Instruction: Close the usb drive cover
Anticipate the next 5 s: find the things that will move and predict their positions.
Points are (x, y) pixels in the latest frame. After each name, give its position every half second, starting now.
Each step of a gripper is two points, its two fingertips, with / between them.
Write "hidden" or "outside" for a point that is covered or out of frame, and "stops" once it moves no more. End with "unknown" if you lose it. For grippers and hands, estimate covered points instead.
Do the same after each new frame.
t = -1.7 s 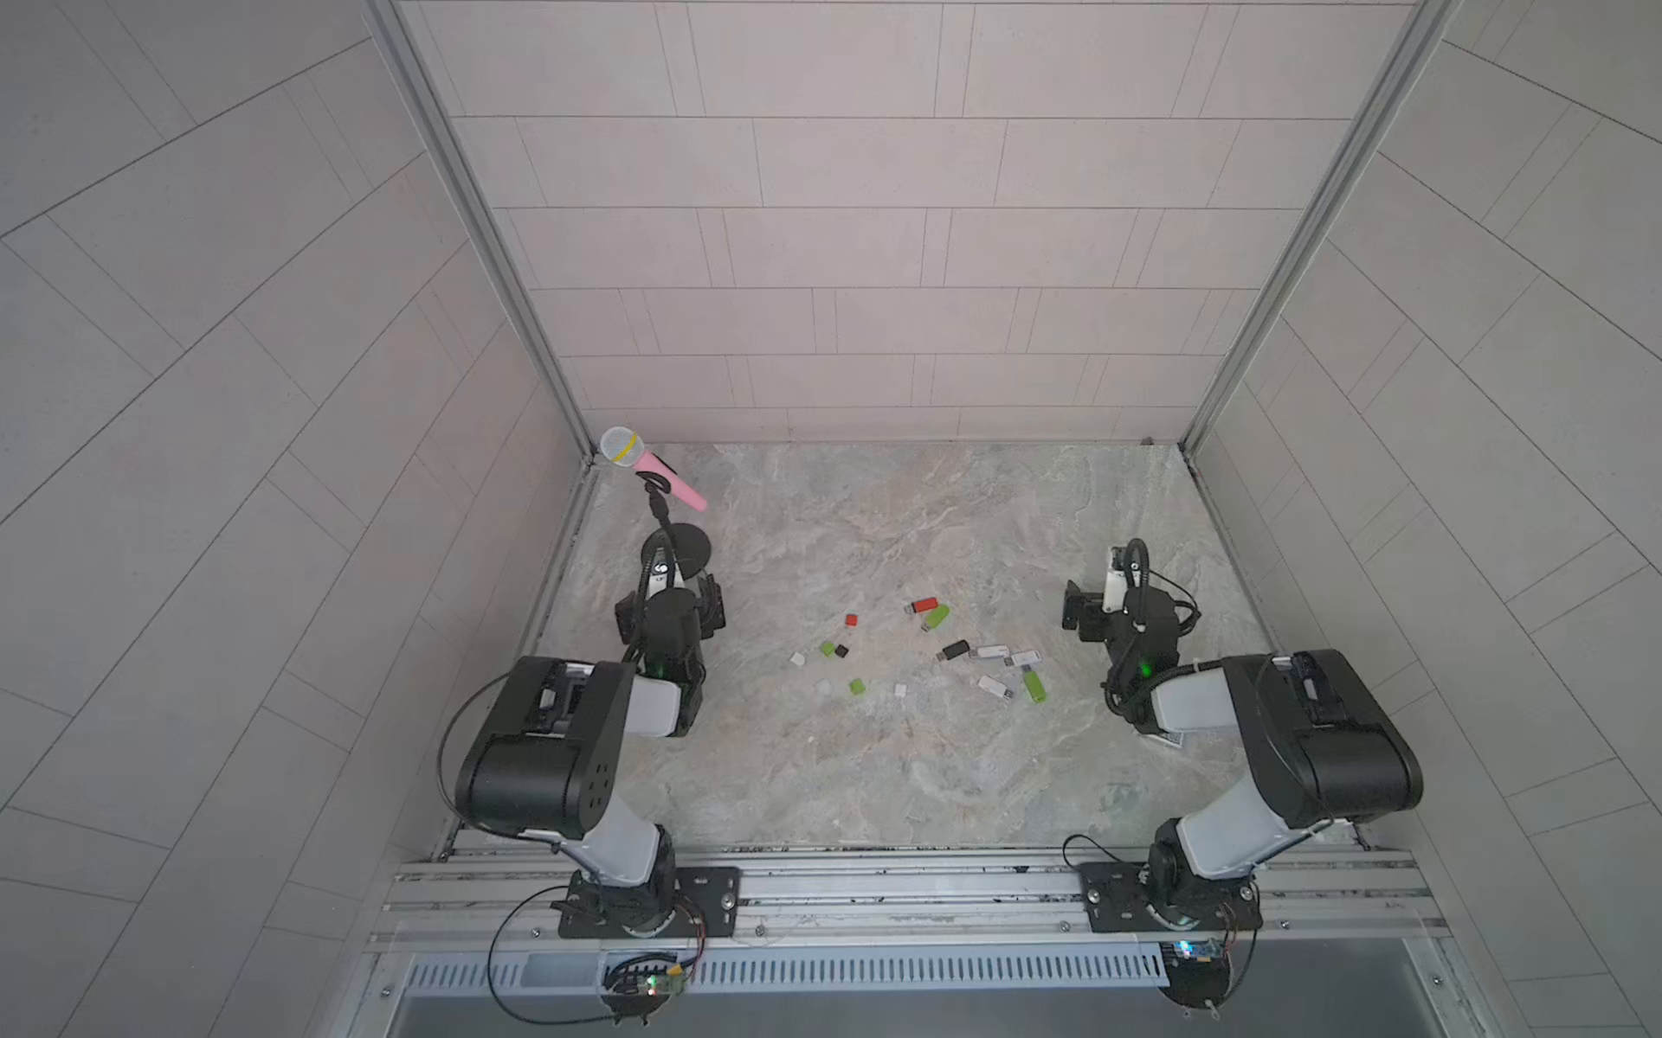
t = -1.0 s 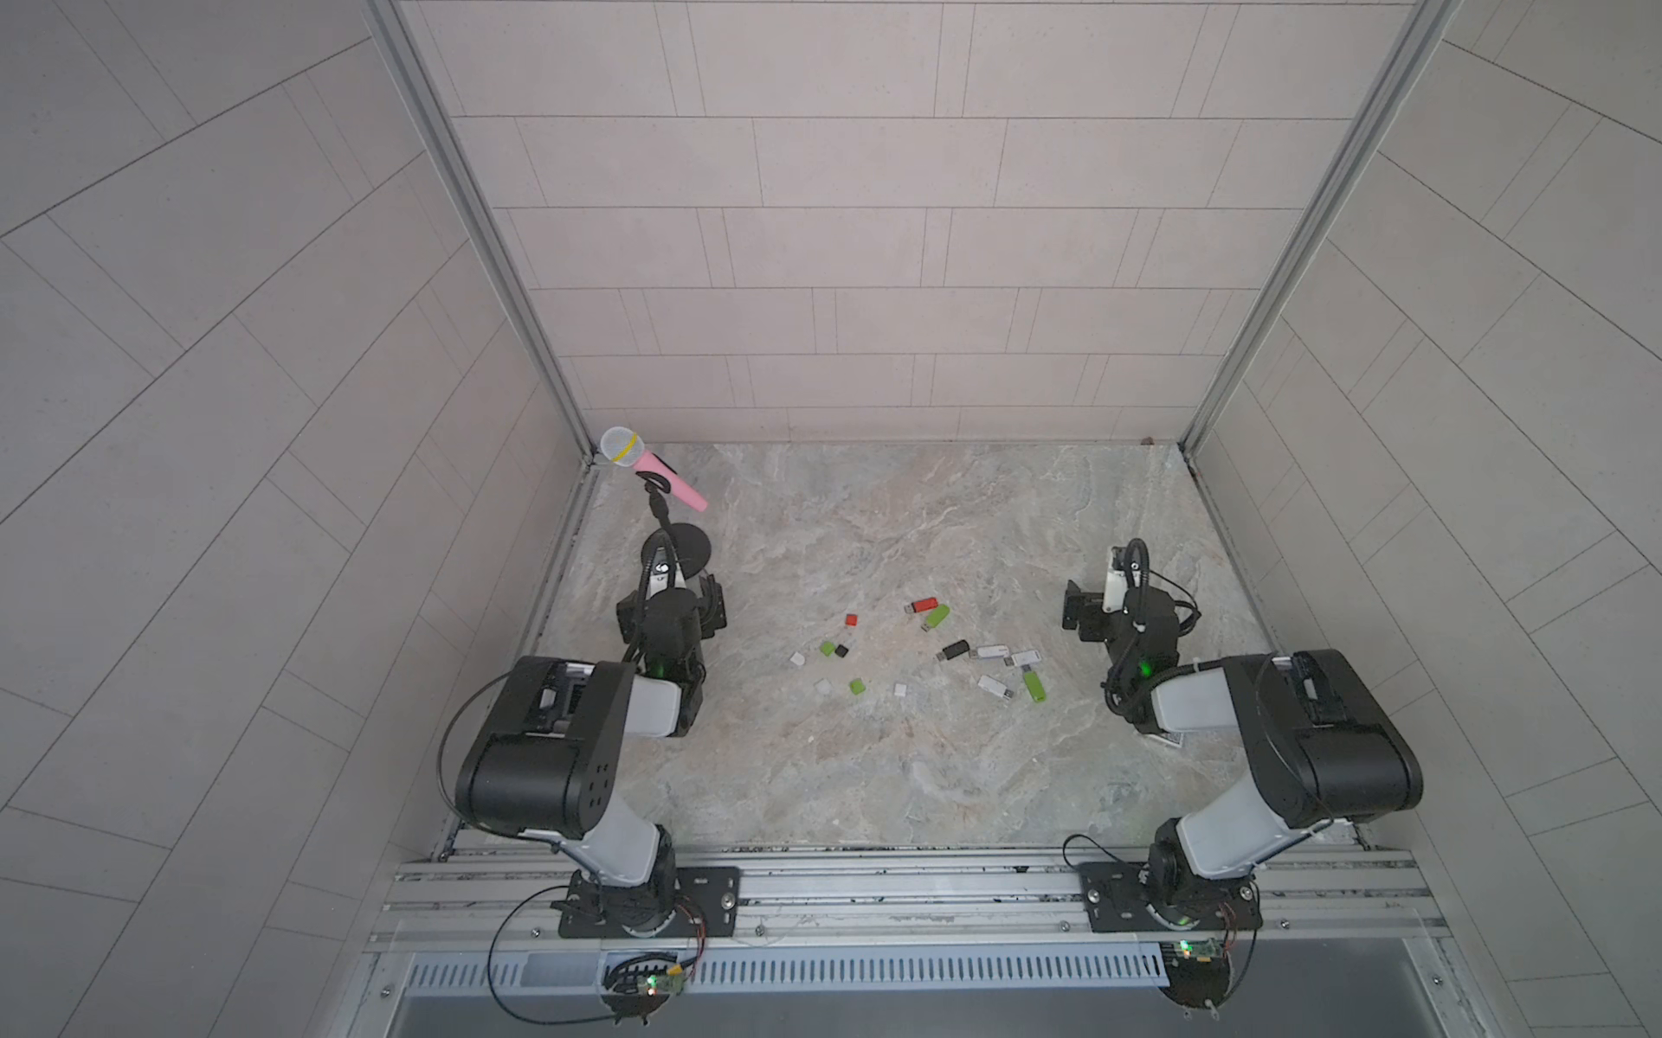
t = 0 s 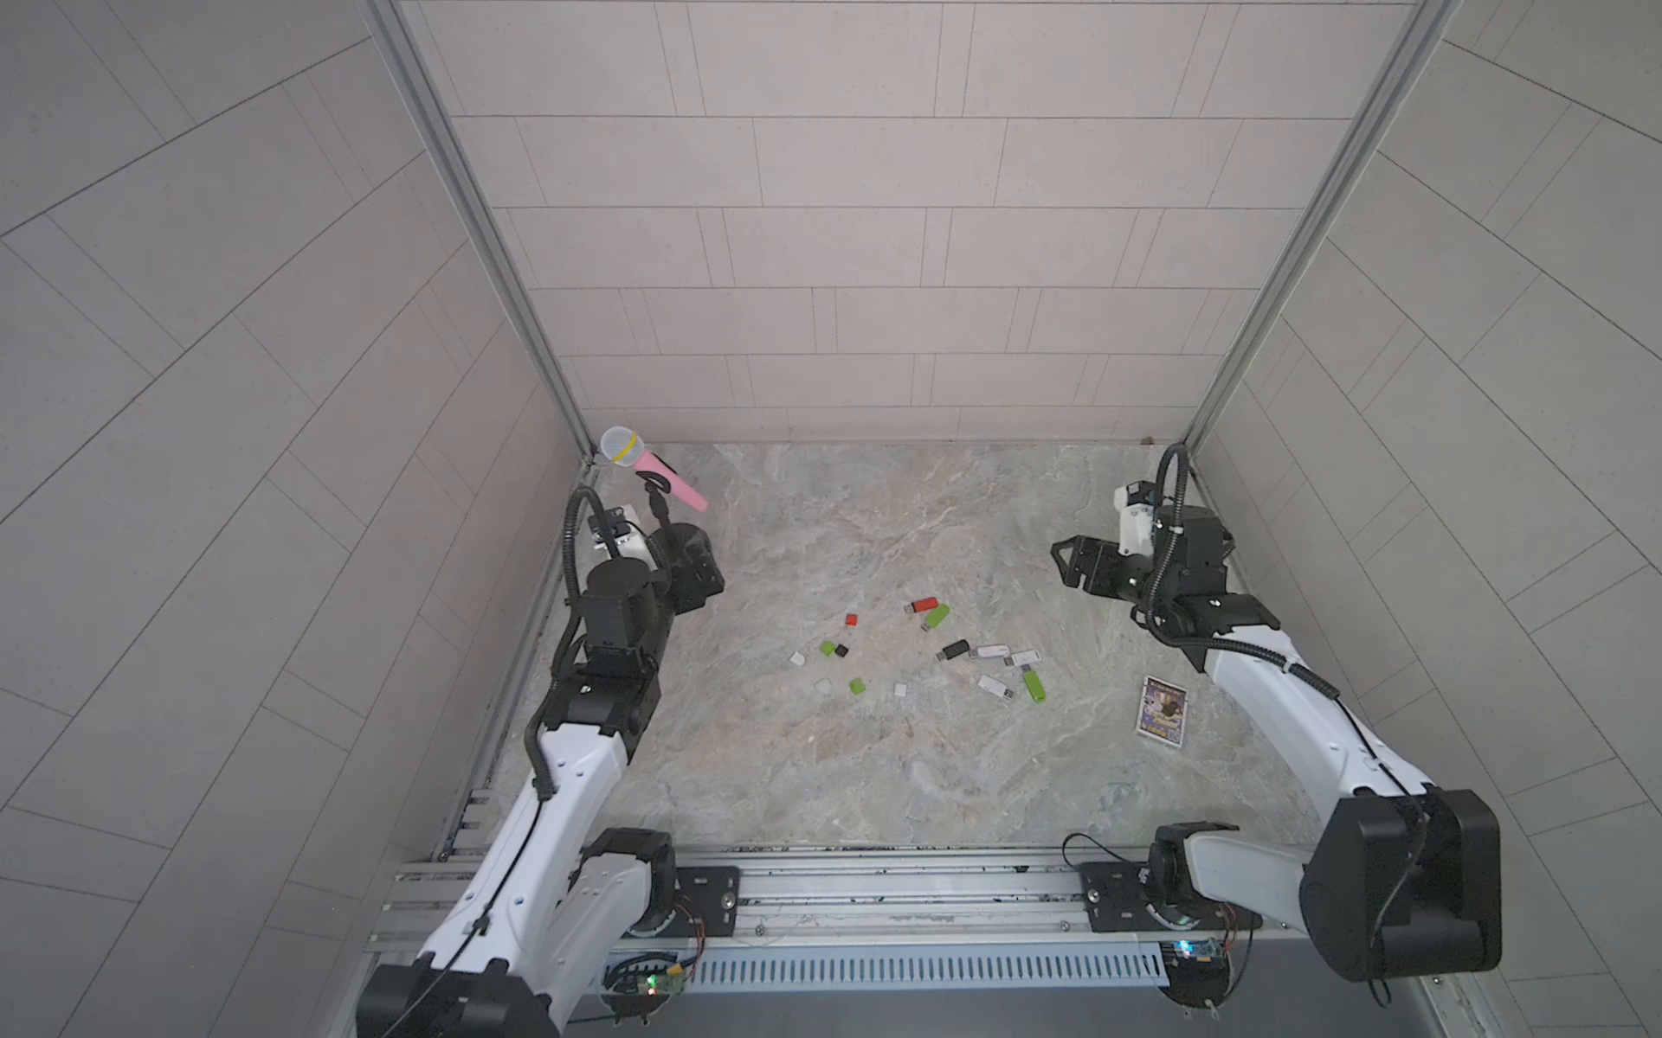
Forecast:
left gripper: (660, 540)/(706, 555) (710, 574)/(744, 590) (749, 603)/(773, 619) (744, 608)/(767, 624) (736, 610)/(757, 632) (731, 610)/(752, 647) stops
right gripper: (1062, 573)/(1054, 545) (1007, 638)/(1008, 614) (962, 692)/(970, 672) (953, 702)/(960, 686) (938, 716)/(943, 697) (918, 711)/(922, 693) (906, 704)/(909, 686) stops

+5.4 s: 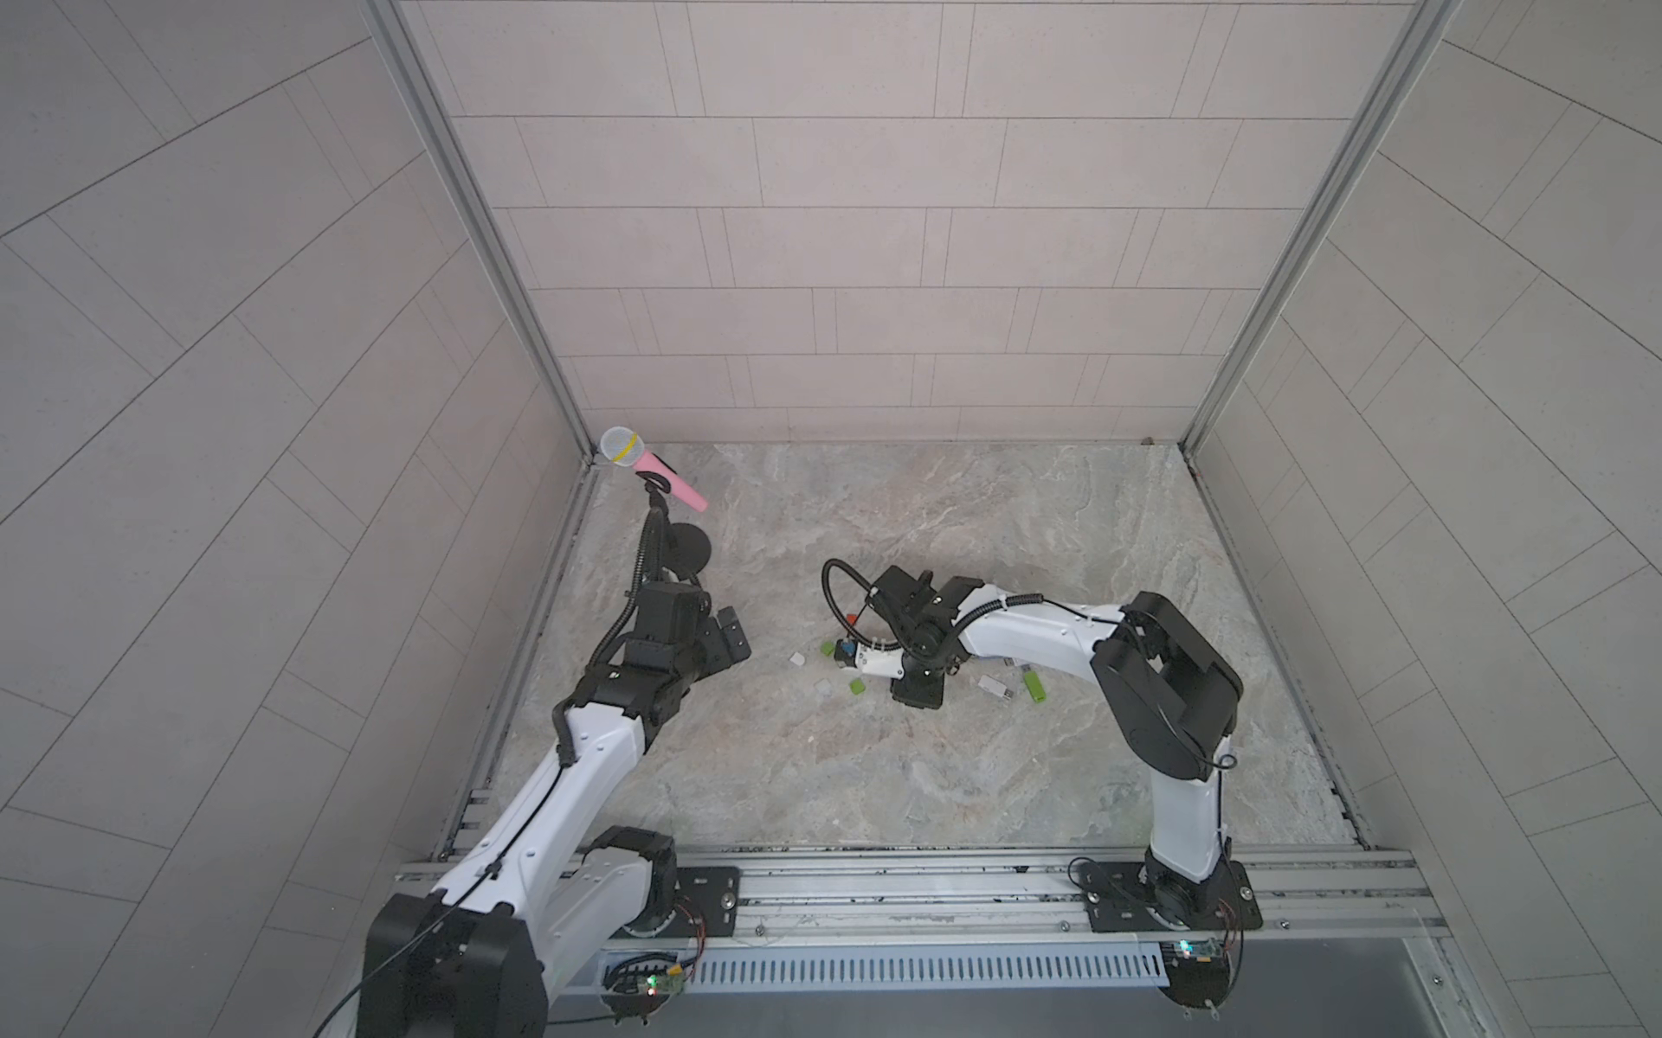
white usb cap: hidden hidden hidden hidden (905, 665) (905, 660) (902, 651) (893, 636) (881, 631) stops
left gripper: (727, 610)/(748, 649) (737, 610)/(755, 646) (813, 627)/(816, 639) (883, 644)/(883, 651) (902, 657)/(902, 662) (907, 654)/(907, 660) (904, 646)/(904, 651) (893, 631)/(893, 638) (879, 626)/(879, 633) stops
right gripper: (898, 695)/(904, 685) (908, 691)/(911, 680) (916, 678)/(921, 668) (911, 675)/(914, 667) (907, 670)/(910, 662) (905, 667)/(910, 657) (941, 650)/(942, 635) (1027, 608)/(1018, 588) (1032, 650)/(1038, 634) (1021, 664)/(1027, 648) (1021, 667)/(1018, 649)

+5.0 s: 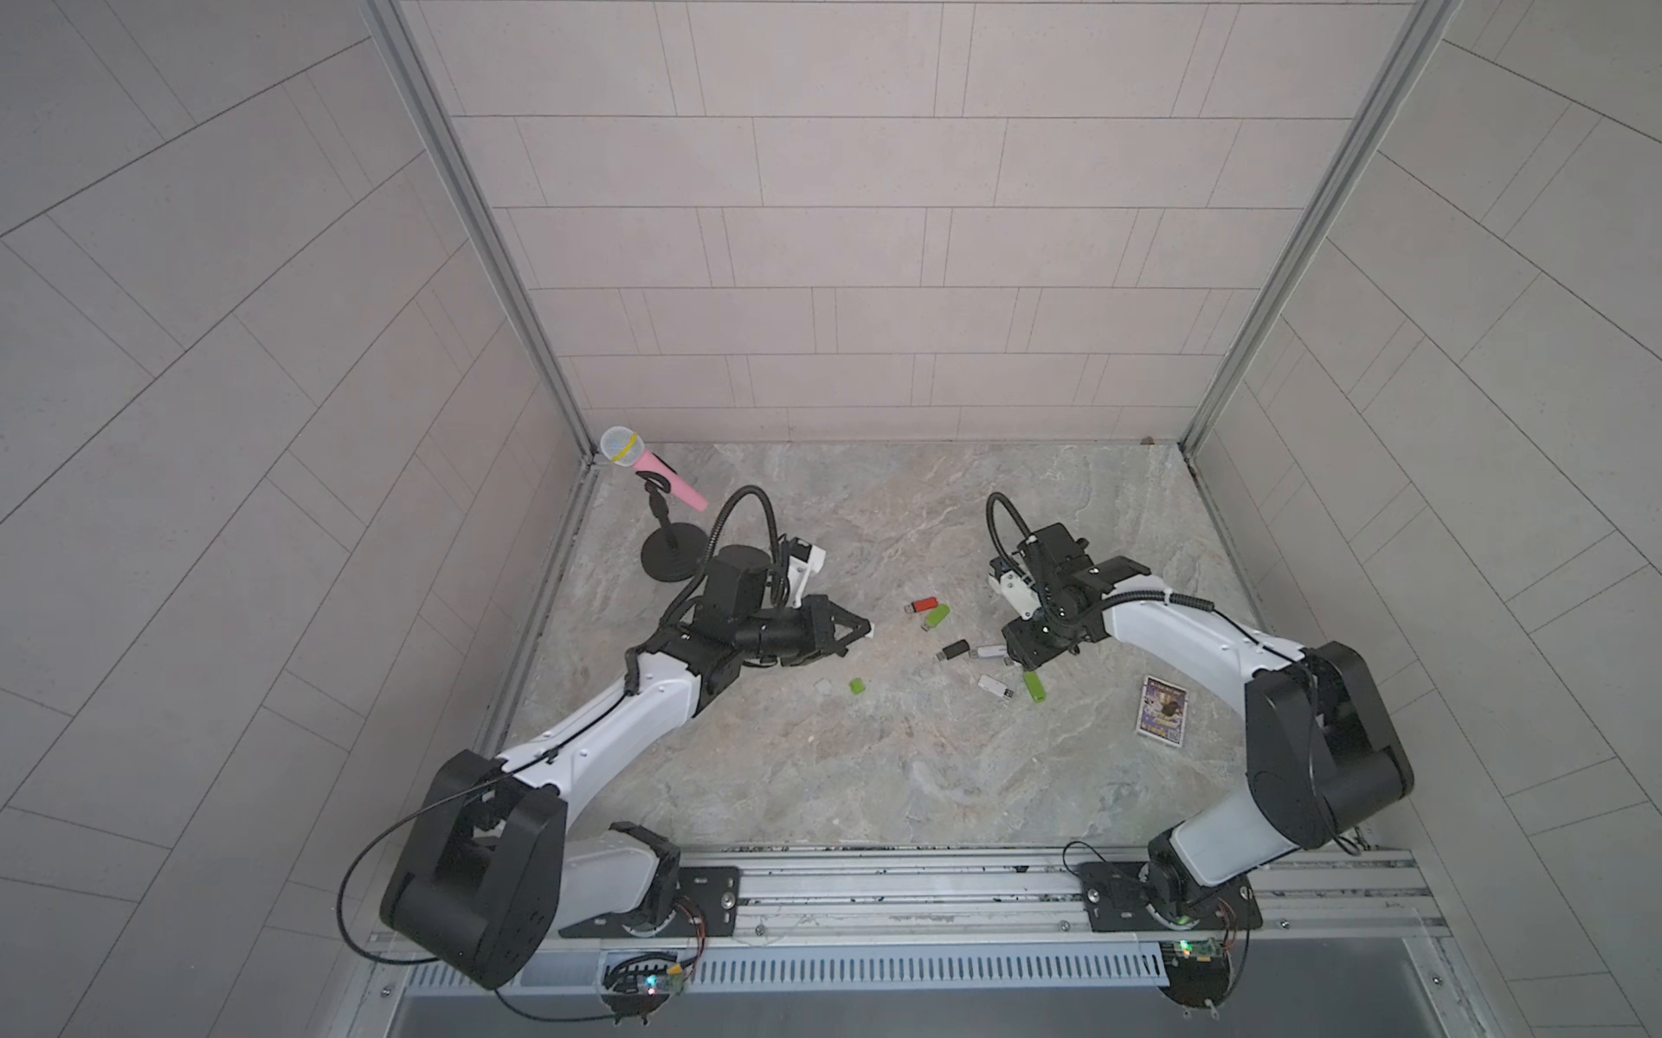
right gripper: (1021, 667)/(1018, 649) (1021, 666)/(1017, 652) (1018, 665)/(1016, 653) (1016, 664)/(1016, 654) (1028, 657)/(1027, 647) (1040, 651)/(1038, 641) (1045, 653)/(1043, 642) (1047, 654)/(1044, 644) (1022, 664)/(1022, 654) (970, 685)/(975, 677) (942, 676)/(947, 668)

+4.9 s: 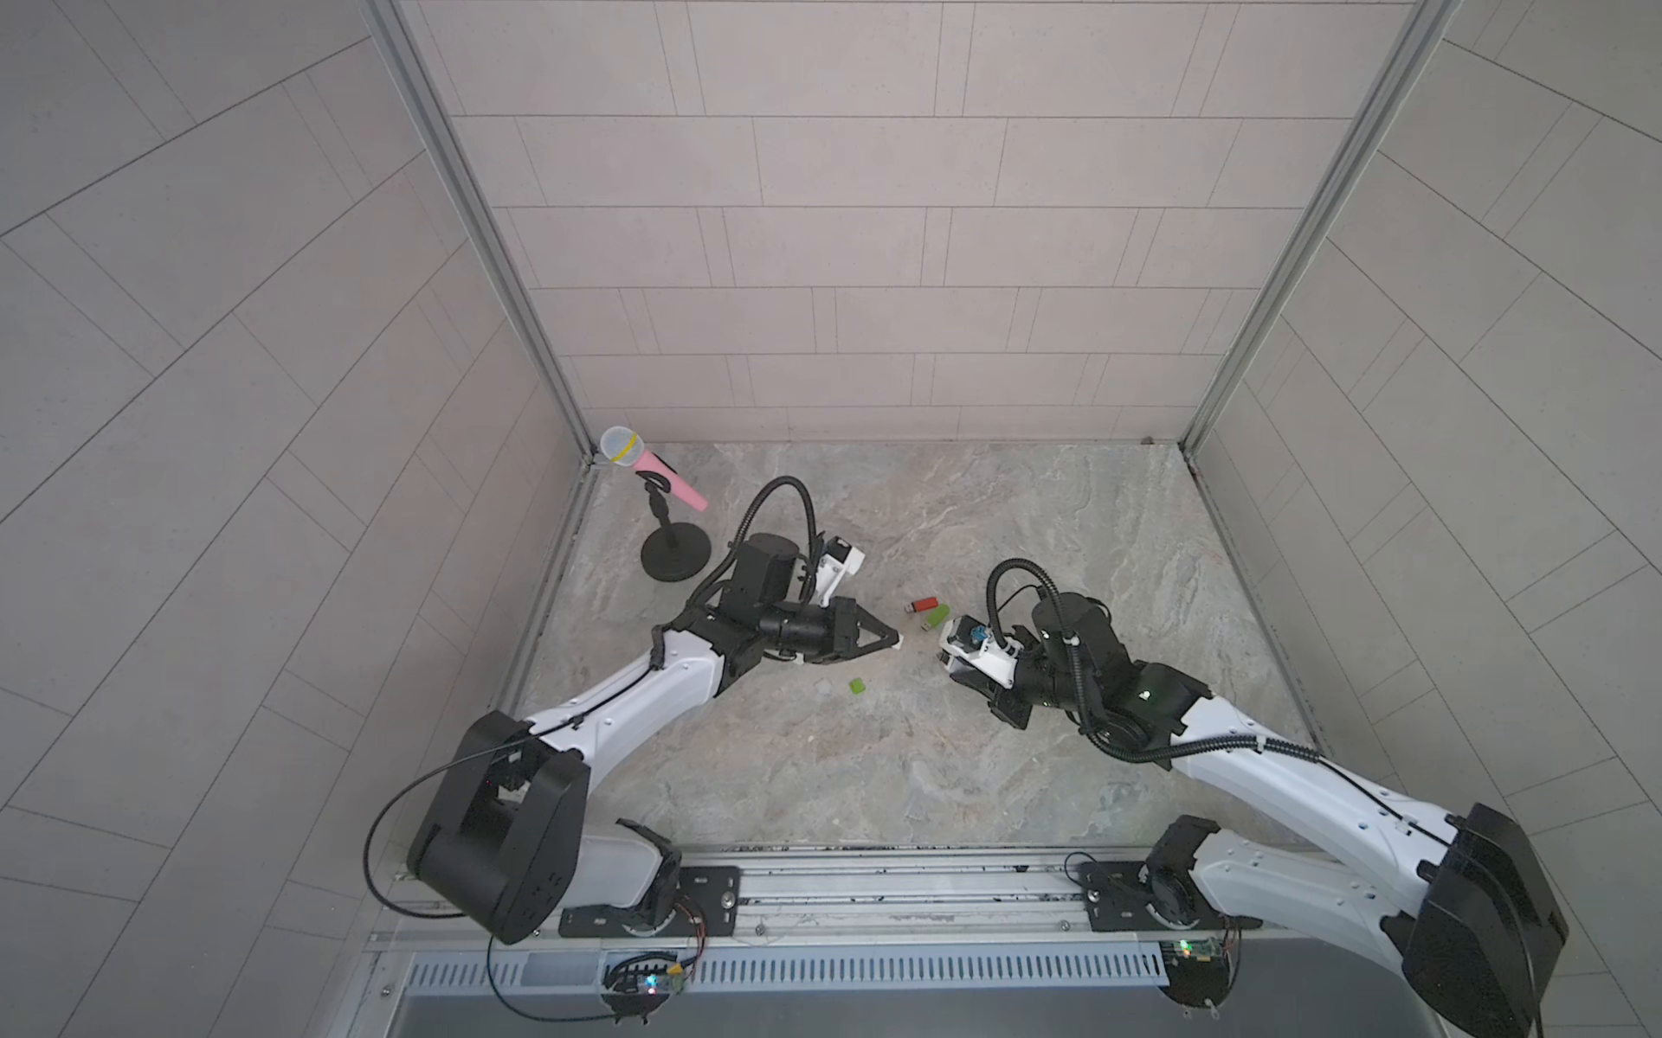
left gripper: (898, 636)/(898, 644) (901, 636)/(901, 644) (901, 636)/(901, 644) (903, 638)/(903, 646) (904, 638)/(904, 646) (902, 638)/(902, 646) (900, 638)/(900, 646) (893, 627)/(893, 635) (872, 608)/(869, 626) (831, 603)/(822, 647) (821, 600)/(811, 651)
right gripper: (948, 677)/(953, 670) (927, 672)/(932, 664) (917, 667)/(922, 659) (915, 665)/(920, 657) (913, 663)/(918, 655) (910, 661)/(915, 653) (905, 660)/(911, 652) (921, 654)/(927, 646) (961, 638)/(968, 631) (996, 617)/(1005, 611) (1002, 608)/(1013, 603)

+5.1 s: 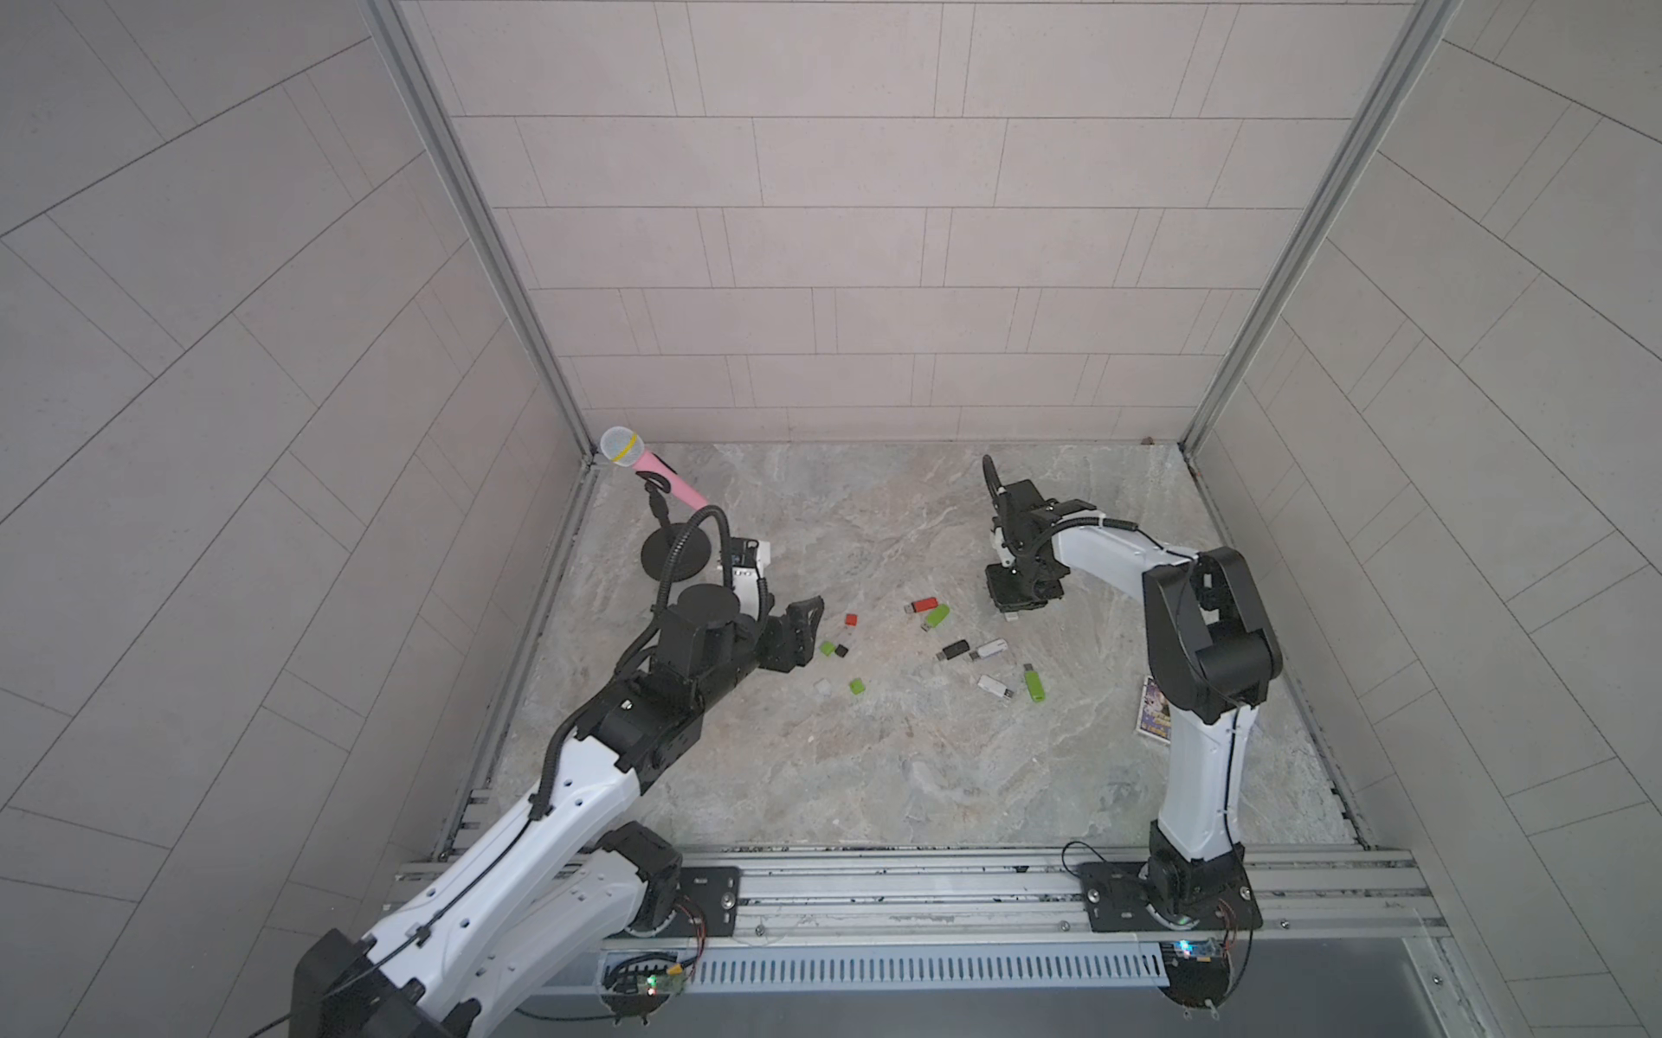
left gripper: (821, 599)/(810, 651) (815, 600)/(806, 652) (795, 607)/(793, 657) (771, 622)/(775, 662) (756, 638)/(764, 662) (795, 647)/(806, 662) (794, 652)/(807, 662) (792, 654)/(805, 664) (796, 652)/(805, 663) (813, 644)/(818, 654) (888, 719)/(880, 729)
right gripper: (1002, 607)/(1013, 602) (1000, 605)/(1016, 600) (981, 617)/(994, 609) (933, 644)/(943, 631) (896, 646)/(906, 633) (945, 643)/(955, 630) (953, 649)/(963, 636) (954, 649)/(964, 636) (968, 650)/(976, 635) (1031, 641)/(1026, 618) (1054, 644)/(1047, 620)

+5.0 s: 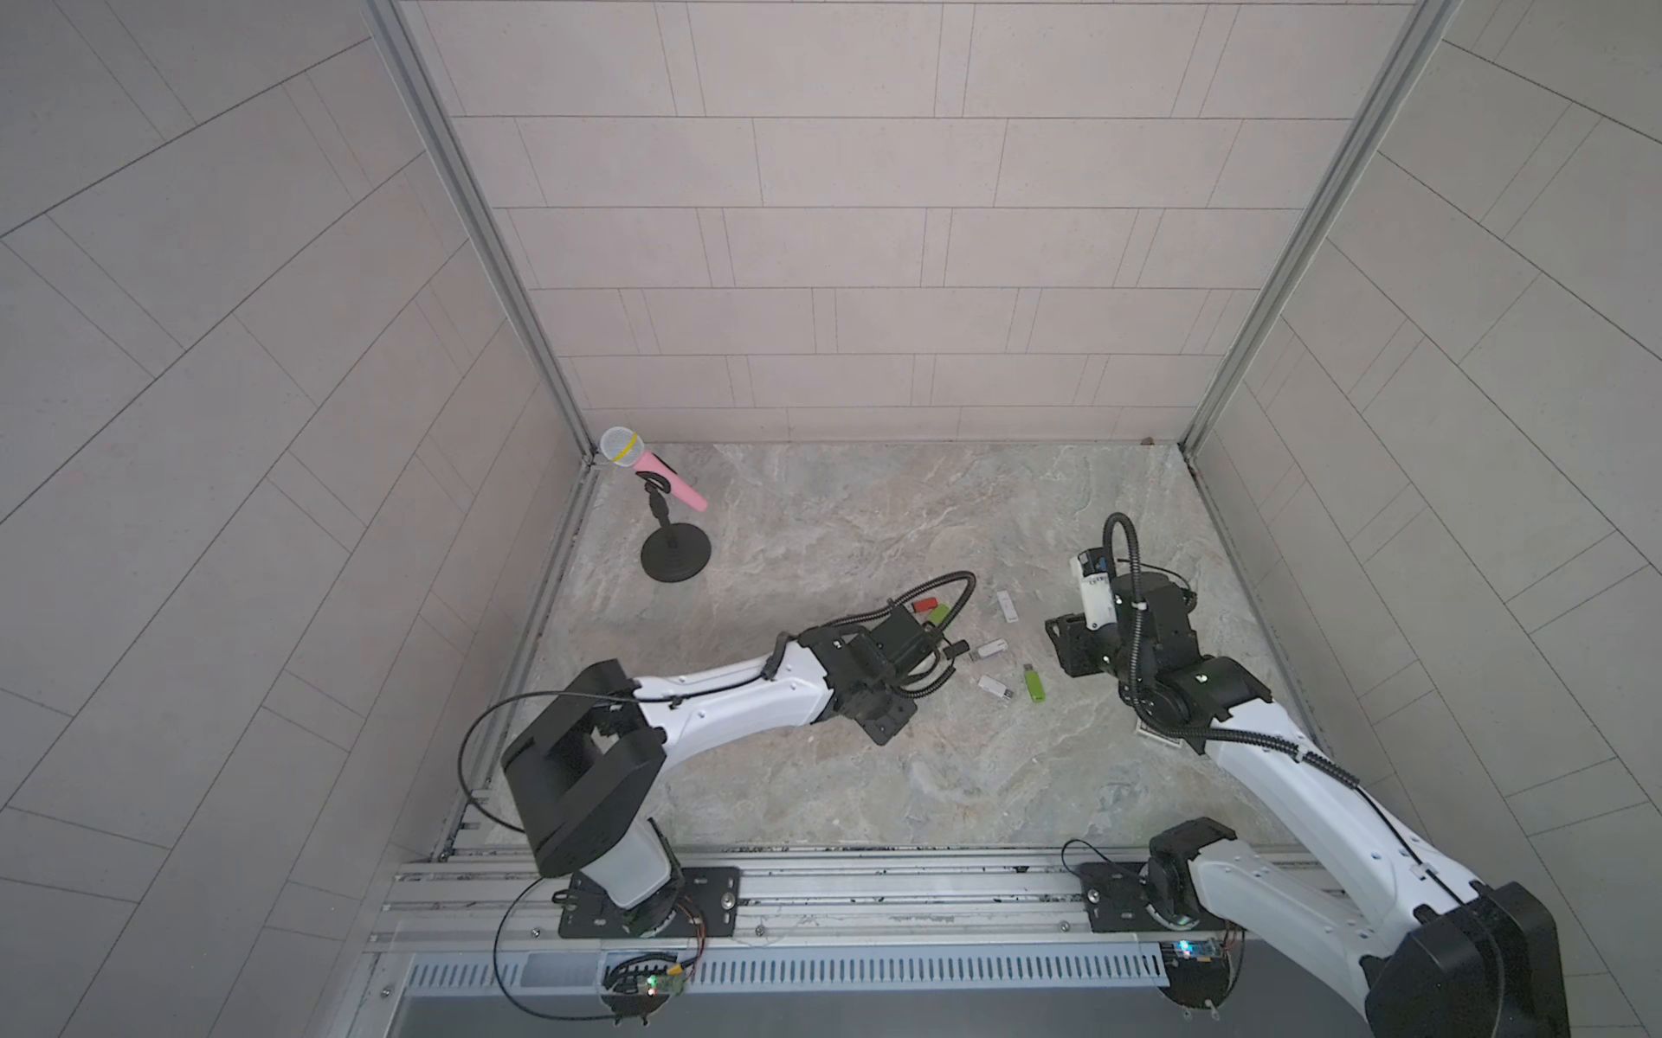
left gripper: (888, 719)/(880, 729) (887, 727)/(874, 734) (901, 727)/(869, 742) (856, 675)/(833, 719) (786, 629)/(785, 682) (756, 627)/(766, 673) (746, 632)/(765, 674) (745, 619)/(767, 661) (733, 623)/(757, 666) stops
right gripper: (1054, 644)/(1047, 620) (1058, 644)/(1051, 620) (1053, 640)/(1046, 617) (1004, 660)/(1009, 641) (958, 689)/(970, 673) (943, 709)/(953, 692) (938, 727)/(944, 708) (938, 738)/(939, 718) (927, 742)/(929, 724) (901, 740)/(899, 724) (886, 740)/(880, 724)

